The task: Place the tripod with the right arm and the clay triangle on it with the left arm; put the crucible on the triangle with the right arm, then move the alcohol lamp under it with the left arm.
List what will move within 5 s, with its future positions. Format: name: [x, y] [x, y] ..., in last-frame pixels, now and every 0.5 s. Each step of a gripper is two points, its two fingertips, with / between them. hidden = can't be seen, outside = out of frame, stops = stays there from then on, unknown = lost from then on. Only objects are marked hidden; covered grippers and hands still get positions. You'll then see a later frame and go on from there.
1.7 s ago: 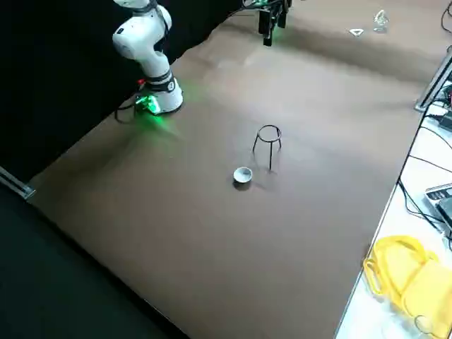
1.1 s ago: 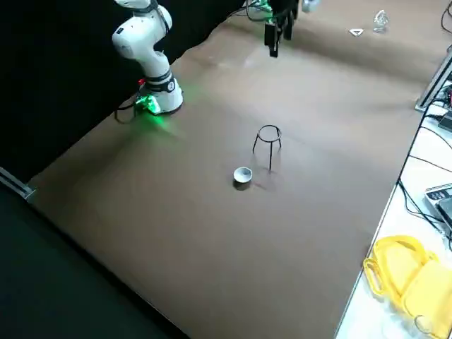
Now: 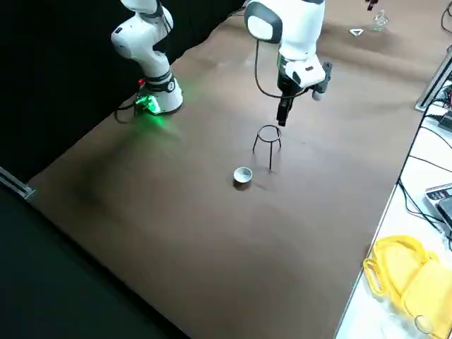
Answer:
black metal tripod: [268, 144] [268, 144] [268, 144] [268, 144] [268, 144] [268, 144] [268, 144] [270, 142] [279, 133] [306, 102] [321, 73]
white clay triangle: [357, 32] [357, 32] [357, 32] [357, 32] [357, 32] [357, 32] [360, 30] [366, 22] [372, 15] [372, 15] [375, 12]
robot's left gripper: [369, 11]/[367, 3] [361, 27]/[359, 21] [359, 29]/[357, 24] [355, 32]/[354, 26] [354, 32]/[354, 29] [354, 31]/[354, 30] [358, 28]/[358, 27] [369, 17]/[368, 16] [369, 13]/[368, 12] [371, 12]/[370, 11] [374, 9]/[372, 9]
robot's right gripper: [282, 124]/[288, 108] [278, 134]/[282, 118] [271, 144]/[274, 129] [270, 145]/[273, 133] [271, 148]/[273, 138] [270, 148]/[272, 140] [269, 148]/[270, 141] [269, 146]/[270, 143] [273, 144]/[274, 142] [304, 107]/[304, 105] [316, 75]/[317, 74]

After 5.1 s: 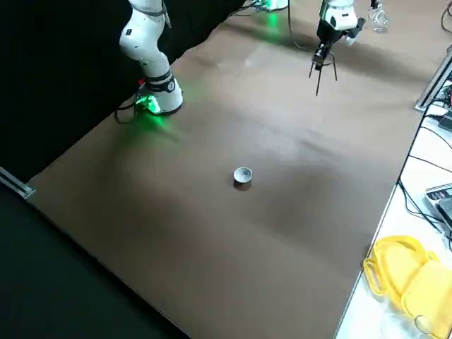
black metal tripod: [323, 69] [327, 61] [329, 56] [328, 57] [328, 58] stops
white clay triangle: [375, 11] [375, 11] [376, 11] [376, 13] [376, 13] [377, 12] [377, 12] [376, 13] [367, 17] [357, 21] [352, 28]
robot's left gripper: [375, 8]/[373, 8] [376, 8]/[374, 7] [375, 9]/[374, 9] [375, 11]/[373, 11] [375, 11]/[374, 11] [377, 10]/[375, 10] [381, 7]/[379, 7] [380, 7]/[379, 7] [374, 6]/[372, 6] [357, 17]/[356, 17] [349, 29]/[347, 30]
robot's right gripper: [318, 68]/[319, 67] [320, 59]/[320, 58] [325, 54]/[326, 53] [323, 56]/[324, 55] [322, 57]/[323, 56] [322, 58]/[326, 54] [326, 55]/[333, 49] [335, 52]/[344, 44] [307, 105]/[318, 95] [267, 160]/[278, 149] [239, 185]/[250, 173]

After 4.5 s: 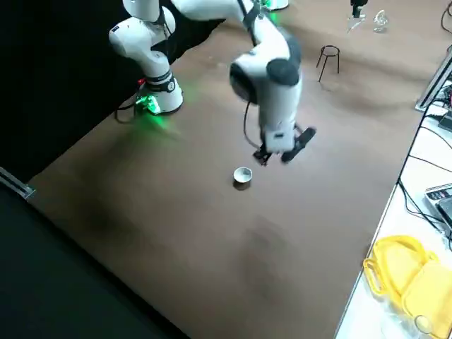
white clay triangle: [357, 21] [352, 28] [347, 36] [342, 43] [340, 45] [338, 48] [334, 50] stops
white ceramic crucible: [243, 176] hidden hidden hidden hidden hidden hidden hidden hidden [320, 68] [328, 57]
robot's left gripper: [357, 18]/[355, 18] [349, 30]/[347, 30] [344, 37]/[343, 37] [343, 40]/[341, 40] [341, 43]/[339, 43] [338, 44]/[336, 44] [333, 46]/[332, 45] [334, 46]/[333, 45] [336, 46]/[335, 45] [338, 46]/[334, 44] [352, 32]/[344, 29]
robot's right gripper: [265, 163]/[276, 152] [239, 185]/[249, 174] [234, 186]/[243, 175] [235, 184]/[241, 175] [233, 183]/[236, 178] [236, 182]/[239, 177] [239, 180]/[240, 179] [263, 160]/[264, 158] [296, 105]/[296, 104] [311, 70]/[312, 70] [321, 45]/[322, 44]

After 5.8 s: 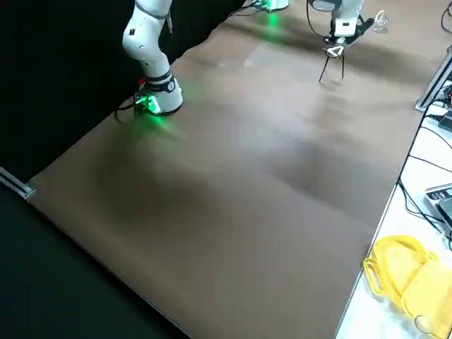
white ceramic crucible: [340, 39] [338, 42] [337, 45] stops
robot's left gripper: outside outside outside outside outside outside outside/[402, 0] [382, 4]/[396, 9] [380, 11]/[395, 15] [378, 15]/[394, 17] [375, 20]/[392, 22]
robot's right gripper: [333, 43]/[334, 42] [333, 45]/[334, 44] [332, 45]/[333, 44] [332, 48]/[332, 48] [331, 48]/[332, 47] [330, 49]/[333, 47] [330, 51]/[335, 46] [332, 53]/[338, 47] [333, 53]/[338, 47] [323, 61]/[328, 53] [304, 65]/[312, 54]

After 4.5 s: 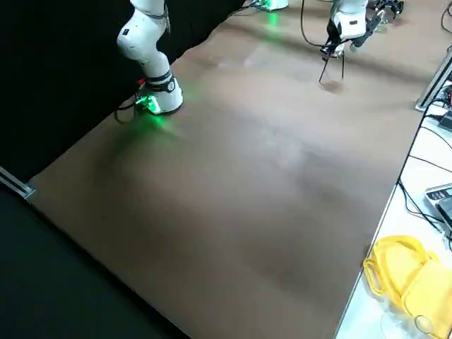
glass alcohol lamp: [381, 22] [381, 22] [382, 23] [382, 23] [381, 24] [377, 29] [373, 33] [368, 39] [359, 48] [353, 54] [346, 61]
robot's left gripper: [378, 15]/[395, 17] [375, 19]/[392, 22] [375, 23]/[391, 26] [374, 24]/[391, 26] [375, 24]/[390, 26] [377, 24]/[392, 26] [371, 28]/[386, 31] [359, 41]/[375, 45] [352, 49]/[369, 53] [345, 56]/[361, 60] [338, 61]/[353, 66]
robot's right gripper: [324, 60]/[329, 53] [306, 66]/[313, 55] [294, 46]/[307, 30] [294, 44]/[308, 26] [274, 56]/[292, 40] [279, 50]/[297, 33] [277, 47]/[293, 31] [267, 47]/[285, 30] [265, 49]/[282, 33] stops

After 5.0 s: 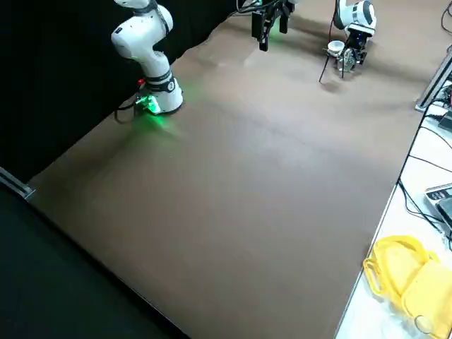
glass alcohol lamp: [346, 61] [343, 63] [340, 65] stops
robot's left gripper: [338, 61]/[353, 66] [336, 62]/[352, 67] [334, 63]/[350, 67] [334, 62]/[349, 67] [333, 62]/[348, 67] [332, 62]/[349, 66] [333, 59]/[350, 64] [340, 54]/[358, 58] [343, 54]/[357, 57] [348, 56]/[354, 57] [348, 56]/[353, 57]

